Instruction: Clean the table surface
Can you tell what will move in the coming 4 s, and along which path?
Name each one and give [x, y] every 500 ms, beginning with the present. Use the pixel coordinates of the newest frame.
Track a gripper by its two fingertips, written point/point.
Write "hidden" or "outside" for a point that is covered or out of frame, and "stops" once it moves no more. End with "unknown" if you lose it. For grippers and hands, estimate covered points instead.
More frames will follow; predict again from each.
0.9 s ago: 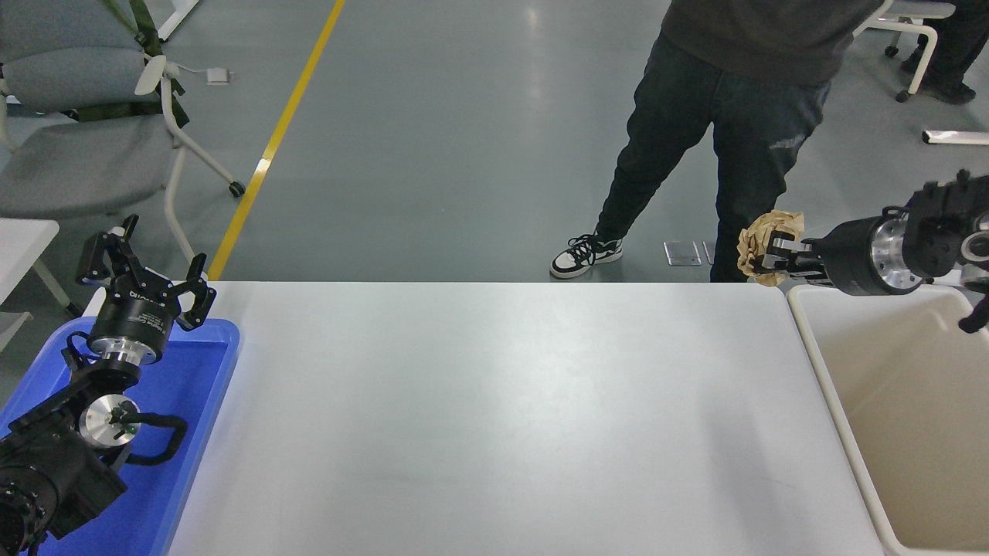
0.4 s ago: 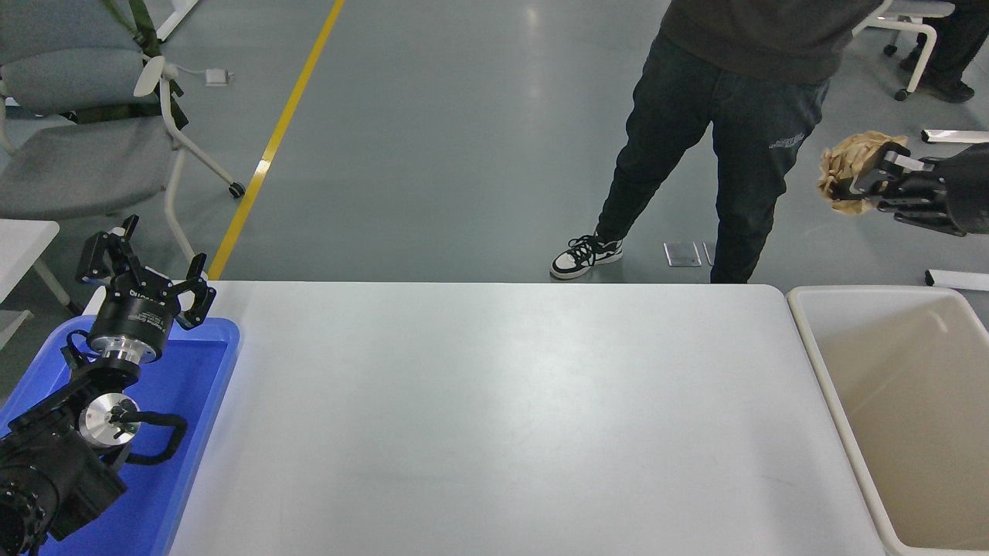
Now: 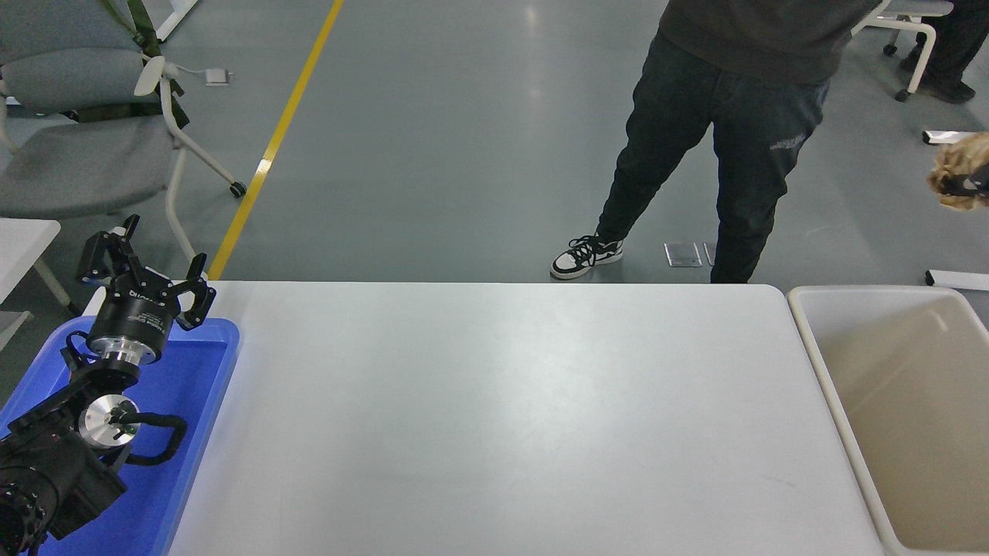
crumpled brown paper ball: [966, 171] hidden hidden hidden [978, 406] [891, 461] hidden hidden hidden
robot's right gripper: [947, 182]/[947, 182] outside outside [974, 406]/[974, 406] [974, 403]/[974, 403] [968, 373]/[987, 435] [972, 362]/outside [906, 303]/[879, 357] [794, 235]/[755, 283]

